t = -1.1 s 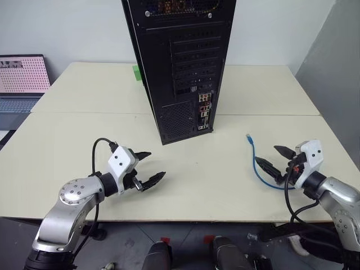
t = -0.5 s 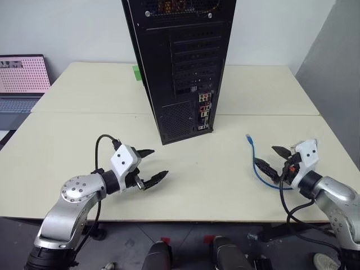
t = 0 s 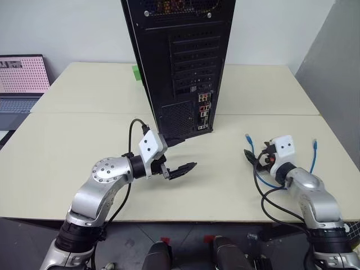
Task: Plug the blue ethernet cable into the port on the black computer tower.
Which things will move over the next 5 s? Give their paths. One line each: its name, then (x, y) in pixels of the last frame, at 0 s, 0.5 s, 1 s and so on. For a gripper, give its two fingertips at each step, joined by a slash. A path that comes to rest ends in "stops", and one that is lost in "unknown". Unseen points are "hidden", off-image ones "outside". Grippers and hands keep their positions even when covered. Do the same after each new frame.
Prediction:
blue ethernet cable: (283, 168) (283, 168) (278, 170) (269, 175) (258, 182) (258, 183) (258, 185) (258, 186) (258, 184) stops
left gripper: (185, 140)/(197, 163) (186, 141)/(198, 163) (184, 142)/(195, 164) (188, 149)/(195, 170) (199, 160)/(199, 180) (200, 163)/(200, 176) (201, 163)/(200, 173) (202, 163)/(201, 170) (204, 159)/(201, 167) (204, 157)/(200, 165) (202, 156)/(200, 166)
right gripper: (244, 149)/(264, 142) (242, 146)/(258, 141) (237, 147)/(244, 144) (223, 159)/(225, 155) (205, 175)/(206, 170) (209, 175)/(210, 168) (213, 176)/(215, 165) (217, 176)/(220, 162) (205, 170)/(211, 161) (206, 167)/(209, 162) (208, 163)/(211, 160)

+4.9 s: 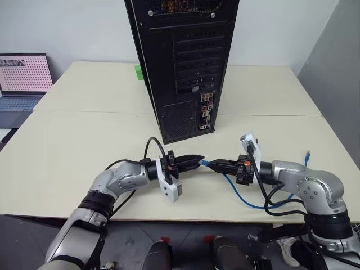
blue ethernet cable: (256, 182) (262, 178) (255, 161) (255, 157) (252, 156) (250, 155) (249, 154) (246, 153) stops
left gripper: (205, 157)/(201, 164) (190, 153)/(194, 171) (191, 142)/(202, 153) (175, 132)/(191, 136) (176, 132)/(191, 136) (176, 132)/(192, 136) (176, 132)/(192, 136) (175, 133)/(191, 137) (175, 133)/(192, 136) (171, 135)/(188, 139) (167, 138)/(185, 142)
right gripper: (206, 165)/(209, 162) (216, 155)/(218, 151) (208, 125)/(210, 122) (209, 118)/(212, 115) (207, 116)/(210, 114) (205, 115)/(208, 113) (203, 115)/(206, 112) (199, 113)/(201, 110) (197, 113)/(200, 110) (199, 118)/(207, 112) (201, 123)/(214, 114)

